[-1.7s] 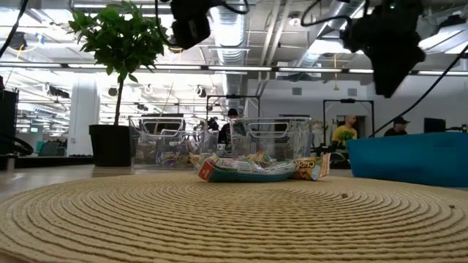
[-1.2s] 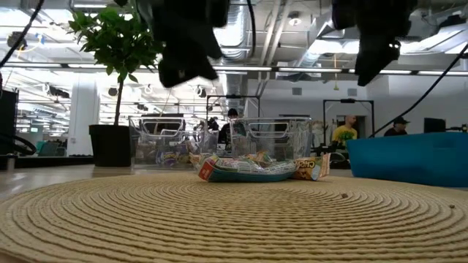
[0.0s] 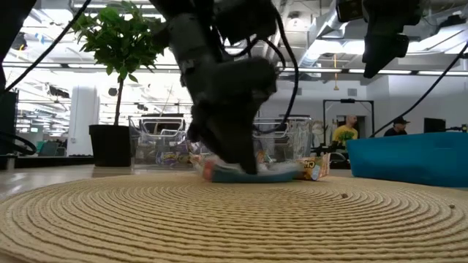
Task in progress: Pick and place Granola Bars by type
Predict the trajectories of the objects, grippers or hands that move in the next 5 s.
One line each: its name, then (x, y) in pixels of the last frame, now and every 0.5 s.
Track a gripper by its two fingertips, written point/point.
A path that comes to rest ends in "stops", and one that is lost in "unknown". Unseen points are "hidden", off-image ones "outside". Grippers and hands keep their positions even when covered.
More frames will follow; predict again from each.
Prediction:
teal granola bar with red end: (252, 171) (252, 160) (267, 103) (292, 16) (282, 2) (282, 1) hidden hidden hidden hidden hidden
robot's left gripper: (239, 178)/(246, 176) (237, 175)/(241, 174) (273, 104)/(276, 102) (295, 16)/(297, 13) outside outside (281, 19)/outside (282, 15)/outside (273, 25)/(281, 3) (198, 91)/(208, 79) (187, 137)/(207, 130)
robot's right gripper: (367, 62)/(368, 76) (364, 60)/(364, 73) (351, 58)/(358, 69) outside/(329, 12) outside outside (327, 16)/(328, 20) (402, 74)/(405, 77) (401, 77)/(408, 84) (344, 20)/(347, 41) (340, 19)/(345, 40)

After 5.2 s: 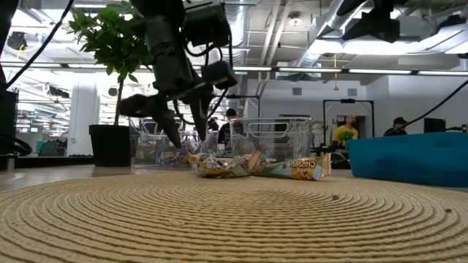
orange and blue granola bar: (208, 167) (208, 167) (216, 159) (228, 131) (265, 66) (266, 99) (278, 161) stops
orange Chewy granola bar: (291, 168) (291, 168) (299, 168) (303, 169) stops
clear plastic bin: (271, 144) (271, 144) (278, 144) (283, 145) (283, 145) (283, 145) (284, 145) stops
robot's left gripper: (180, 148)/(202, 141) (189, 167)/(210, 160) (198, 176)/(213, 172) (213, 140)/(220, 138) (256, 68)/(261, 65) (263, 86)/(267, 84) (263, 99)/(273, 92) (244, 70)/(257, 61) (239, 112)/(257, 104) (231, 148)/(255, 138) (234, 176)/(254, 170)
robot's right gripper: (338, 17)/(343, 39) (333, 11)/(337, 34) (329, 6)/(333, 29) (329, 6)/(333, 29) (333, 19)/(338, 39) (337, 52)/(347, 59) stops

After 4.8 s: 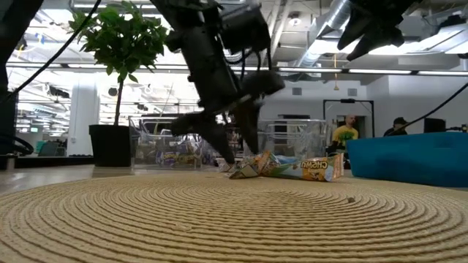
orange and silver granola bar: (249, 166) (250, 166) (258, 149) (267, 112) (280, 118) (291, 158) stops
orange Chewy granola bar: (303, 169) (308, 169) (313, 169) (315, 169) (315, 169) (315, 169) (315, 169) (315, 169) (315, 169) (312, 167) (290, 116)
robot's left gripper: (235, 164)/(257, 156) (236, 177)/(256, 171) (259, 159)/(260, 158) (267, 96)/(268, 96) (264, 96)/(269, 94) (274, 97)/(284, 90) (297, 76)/(292, 71) (309, 139)/(301, 143) (322, 162)/(313, 170) (318, 167)/(317, 167) (292, 114)/(292, 114)
robot's right gripper: (338, 51)/(347, 60) (338, 51)/(347, 60) (333, 46)/(341, 55) (329, 44)/(339, 51) (329, 47)/(339, 53) (328, 45)/(336, 54) (369, 21)/(358, 43) (389, 18)/(374, 42) (390, 18)/(376, 42) (388, 20)/(374, 44) (364, 34)/(359, 51)

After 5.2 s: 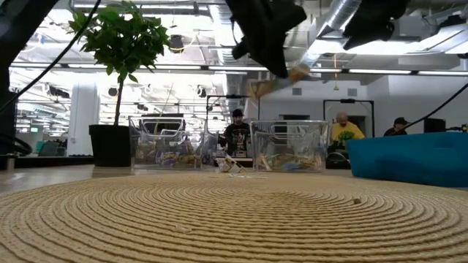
orange Chewy granola bar: (278, 83) (275, 106) (290, 150) (294, 159) stops
clear bin with purple bars: (167, 142) (167, 142) (167, 142) (167, 142) (169, 143) (170, 143) (172, 143) (175, 143) (193, 141) (205, 139) (206, 138)
robot's left gripper: (284, 79)/(284, 79) (277, 80)/(279, 79) (267, 89)/(278, 81) (235, 100)/(246, 96) (224, 123)/(233, 120) (220, 135)/(227, 131) (215, 156)/(234, 145) (216, 155)/(233, 146) (244, 117)/(254, 109) (236, 112)/(245, 107) (254, 101)/(262, 94)
robot's right gripper: (345, 38)/(345, 50) (333, 48)/(341, 55) stops

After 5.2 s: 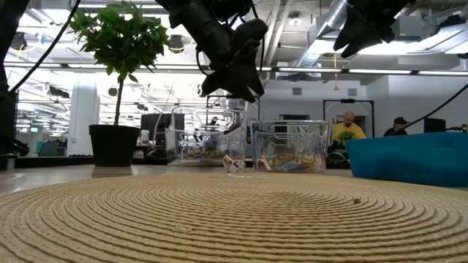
white and brown granola bar: (233, 164) (233, 164) (230, 164) (226, 164) stops
clear bin with purple bars: (206, 137) (206, 137) (197, 139) (186, 141) (181, 141) stops
robot's left gripper: (255, 101)/(262, 94) (263, 94)/(263, 94) (239, 111)/(239, 111) (207, 123)/(207, 123) (203, 123)/(203, 123) (239, 42)/(240, 40) outside outside (133, 8)/outside (127, 10)/outside (127, 10)/outside
robot's right gripper: (333, 51)/(341, 58) (333, 51)/(341, 58) (333, 51)/(341, 58) (333, 51)/(341, 58) (333, 50)/(340, 58) (319, 49)/(326, 59) (270, 39)/(280, 52) (229, 70)/(246, 80) (218, 120)/(236, 123) (218, 138)/(236, 141) (215, 139)/(233, 143)

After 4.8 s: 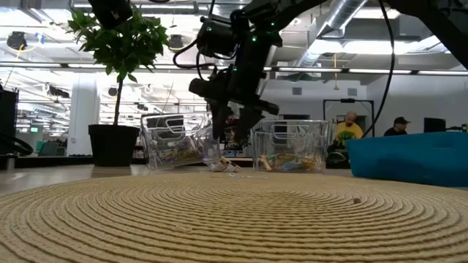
orange and blue granola bar: (281, 163) (282, 163) (292, 161) (298, 163) stops
orange and silver granola bar: (291, 160) (292, 160) (301, 157) (308, 160) stops
orange Chewy granola bar: (294, 159) (295, 159) (303, 154) (311, 159) stops
clear plastic bin: (289, 146) (291, 146) (298, 142) (306, 145) stops
robot's right gripper: (216, 139)/(234, 142) (215, 145)/(233, 149) (215, 158)/(234, 161) (210, 139)/(227, 141) (202, 132)/(219, 136) (201, 149)/(218, 153) (214, 153)/(231, 153) (215, 154)/(232, 154) (215, 154)/(233, 156) (211, 171)/(231, 173) (211, 170)/(227, 171)

